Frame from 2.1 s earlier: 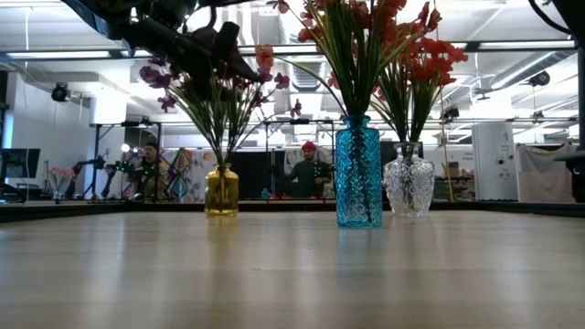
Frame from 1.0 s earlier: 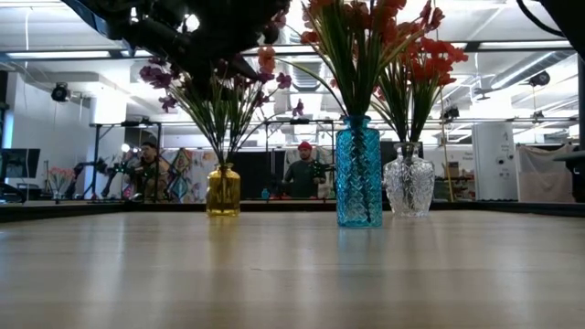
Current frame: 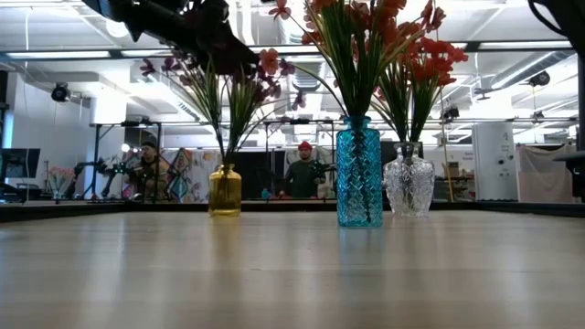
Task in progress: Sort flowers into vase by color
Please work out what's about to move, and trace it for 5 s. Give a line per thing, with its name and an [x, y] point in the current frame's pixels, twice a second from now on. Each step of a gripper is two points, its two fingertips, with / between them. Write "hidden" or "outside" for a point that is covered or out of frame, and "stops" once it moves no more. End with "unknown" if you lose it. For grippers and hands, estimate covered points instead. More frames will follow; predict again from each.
purple flower bunch: [198, 99] [198, 99] [198, 98] [198, 98] [197, 95] [194, 91] [186, 79] [184, 58] [190, 35] [196, 13] hidden
robot's left gripper: [254, 71]/[257, 61] [254, 72]/[257, 61] [254, 72]/[258, 61] [254, 73]/[258, 60] [254, 72]/[259, 58] [250, 60]/[254, 47] [240, 53]/[245, 42] [227, 46]/[230, 34] [221, 12]/outside outside outside
robot's right gripper: outside [243, 15]/[250, 22] [231, 34]/[239, 41] [229, 42]/[235, 47] [232, 45]/[234, 46] [235, 50]/[235, 50] [238, 46]/[238, 46] [235, 43]/[238, 45] [228, 33]/[235, 38] outside/[224, 13] outside/[217, 9]

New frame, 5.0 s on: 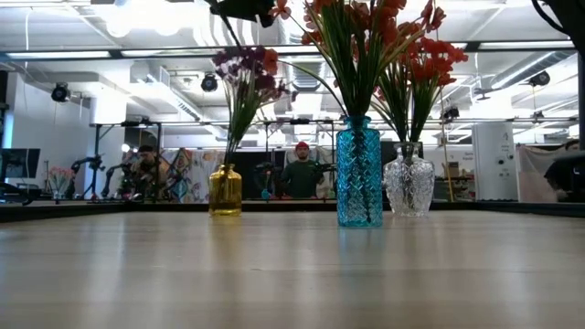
robot's right gripper: outside/[217, 9] outside outside outside outside outside outside outside outside outside outside

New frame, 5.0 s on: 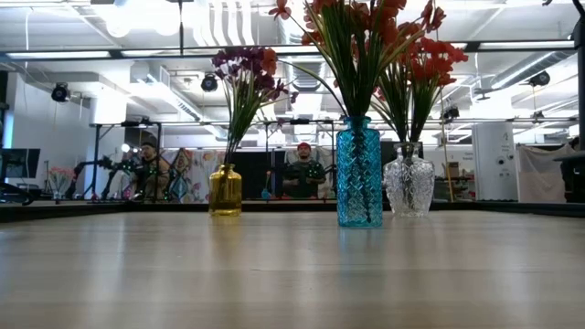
purple flower bunch: hidden hidden [212, 45] [214, 53] [216, 67] [218, 84] [219, 95] [218, 98] [218, 99] [221, 101] [223, 102]
robot's left gripper: outside [220, 16]/[220, 16] [227, 46]/[227, 46] [238, 67]/[238, 67] [239, 81]/[239, 81] [244, 100]/[244, 100] [246, 113]/[246, 113] [245, 117]/[246, 116] [244, 118]/[247, 115] stops

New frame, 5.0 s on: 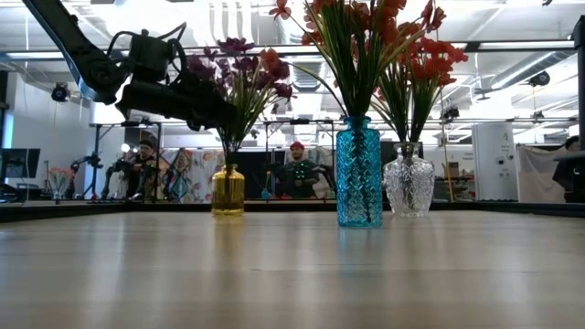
purple flower bunch: [223, 102] [223, 102] [219, 101] [217, 101] [214, 101] [212, 101] stops
robot's left gripper: [241, 120]/[247, 116] [241, 122]/[247, 115] [236, 120]/[242, 112] [230, 119]/[238, 113] [225, 107]/[232, 105] [223, 98]/[230, 96] [222, 98]/[229, 97] [213, 92]/[220, 89] [215, 102]/[221, 98] [214, 109]/[220, 102] [212, 121]/[217, 114]

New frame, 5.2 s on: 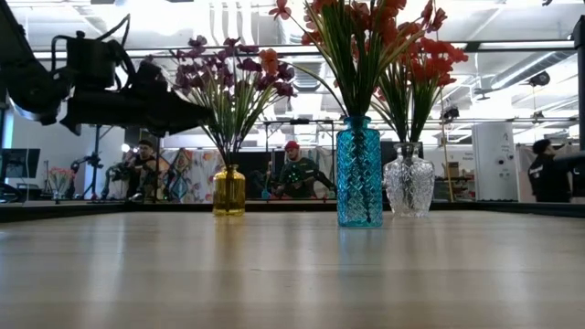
robot's left gripper: [209, 121]/[213, 114] [198, 141]/[202, 132] [185, 139]/[182, 117] [153, 118]/[128, 79] [116, 48]/[66, 12] [108, 37]/[53, 8] [123, 52]/[80, 26] [126, 62]/[84, 37] [127, 68]/[85, 45] stops
robot's right gripper: outside outside outside outside outside outside outside outside/[473, 3] [486, 104]/[457, 105] [485, 109]/[457, 116] [522, 62]/[477, 85]

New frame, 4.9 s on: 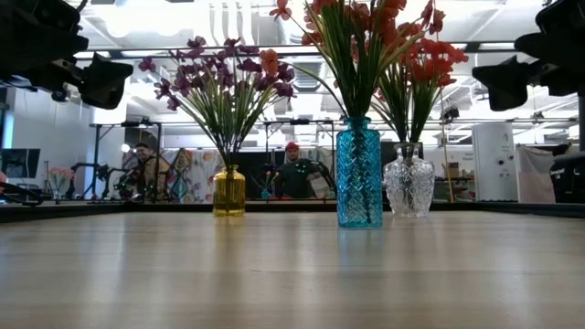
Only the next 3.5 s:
robot's left gripper: [128, 70]/[85, 46] [129, 77]/[88, 55] [130, 87]/[89, 66] [131, 95]/[90, 75] [131, 101]/[90, 82] [132, 107]/[91, 89] [132, 111]/[91, 94] [132, 112]/[91, 95]
robot's right gripper: [514, 64]/[473, 85] [526, 56]/[480, 88] [526, 64]/[479, 93] stops

